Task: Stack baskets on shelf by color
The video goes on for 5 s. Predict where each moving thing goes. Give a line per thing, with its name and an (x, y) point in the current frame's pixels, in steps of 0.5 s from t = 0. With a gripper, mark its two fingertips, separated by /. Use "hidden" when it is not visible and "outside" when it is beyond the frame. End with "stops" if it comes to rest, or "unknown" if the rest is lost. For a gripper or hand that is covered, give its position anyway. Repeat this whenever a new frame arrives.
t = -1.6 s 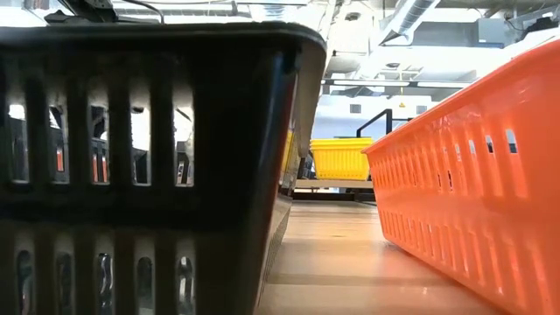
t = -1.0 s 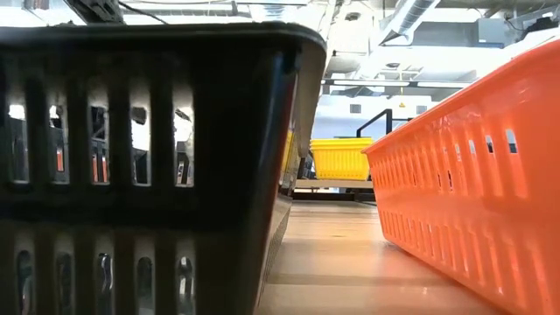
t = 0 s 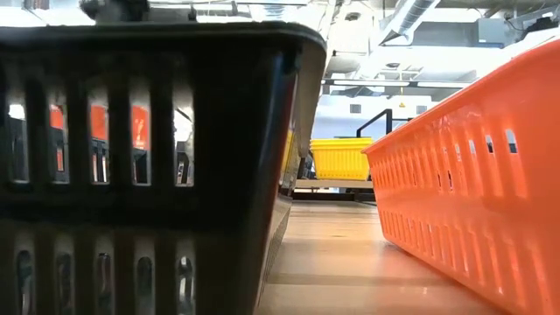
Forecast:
orange plastic basket: (100, 124) (170, 79) (226, 42) hidden hidden hidden hidden hidden hidden hidden hidden
robot's left gripper: (116, 129)/(116, 129) (191, 32)/(191, 32) (225, 83)/(225, 83) (217, 126)/(217, 126) (221, 138)/(221, 138) (219, 152)/(219, 152) (218, 152)/(218, 152) (219, 153)/(218, 153) (222, 147)/(222, 146) (230, 138)/(230, 137) (245, 128)/(245, 127)

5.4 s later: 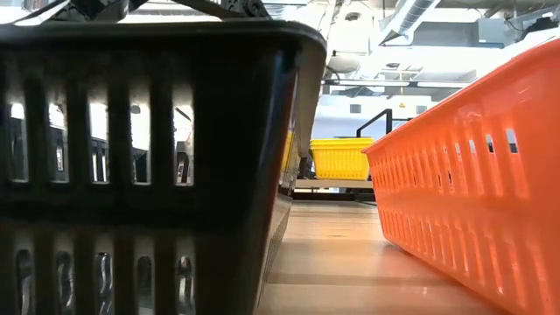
robot's left gripper: (259, 123)/(259, 123) (272, 120)/(272, 120) (276, 123)/(276, 123) (265, 142)/(265, 142) (281, 123)/(281, 123) (285, 114)/(285, 114) (287, 117)/(287, 117) (277, 137)/(277, 137) (277, 137)/(277, 137) (276, 134)/(276, 134) (267, 135)/(267, 135)

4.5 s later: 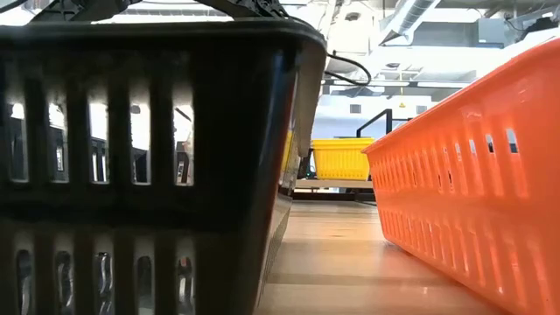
robot's left gripper: (276, 134)/(276, 134) (267, 135)/(267, 135) (259, 135)/(259, 135) (262, 133)/(262, 133) (303, 108)/(303, 108) (326, 101)/(326, 101) (307, 113)/(307, 113) (304, 107)/(304, 107) (228, 30)/(228, 30) outside outside
robot's right gripper: outside outside outside outside outside outside outside outside outside (334, 55)/(335, 56) (319, 103)/(324, 109)

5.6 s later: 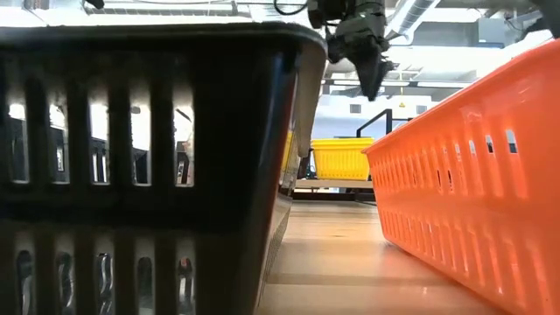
robot's left gripper: outside outside outside outside outside outside outside outside outside outside (184, 11)/(184, 11)
robot's right gripper: (364, 98)/(371, 103) (341, 126)/(347, 131) (341, 155)/(345, 157) (350, 160)/(351, 161) (354, 159)/(354, 159) (362, 159)/(362, 159) (351, 161)/(351, 161) (357, 161)/(355, 162) (338, 118)/(337, 122) (310, 9)/(312, 22) outside

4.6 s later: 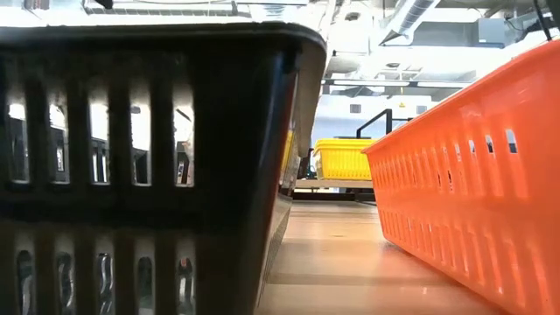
black plastic basket: (131, 179) (131, 179) (131, 179) (131, 179) (131, 179) (143, 179) (200, 179) (258, 179) stops
robot's left gripper: outside (191, 28)/(191, 28) (206, 91)/(206, 91) (237, 61)/(237, 61) (230, 78)/(217, 56) (188, 127)/(163, 96) (203, 136)/(185, 108) (187, 123)/(170, 87) (201, 124)/(186, 86) (205, 124)/(188, 88) (207, 153)/(188, 122)

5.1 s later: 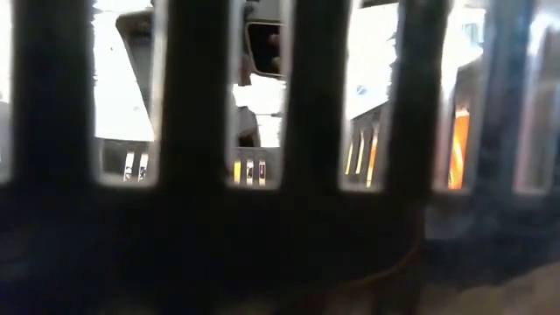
black plastic basket: (259, 180) (245, 171) (118, 147) (273, 48) (263, 75) (263, 81) (272, 125) (278, 129) (277, 142) (279, 150) (276, 143)
robot's left gripper: (200, 154)/(180, 119) (203, 146)/(200, 140) (231, 111)/(231, 111) (277, 24)/(277, 24) (257, 49)/(257, 49) (260, 59)/(260, 59) (270, 101)/(270, 101) (277, 104)/(277, 104) (270, 116)/(270, 116) (277, 127)/(277, 127) (274, 148)/(274, 148)

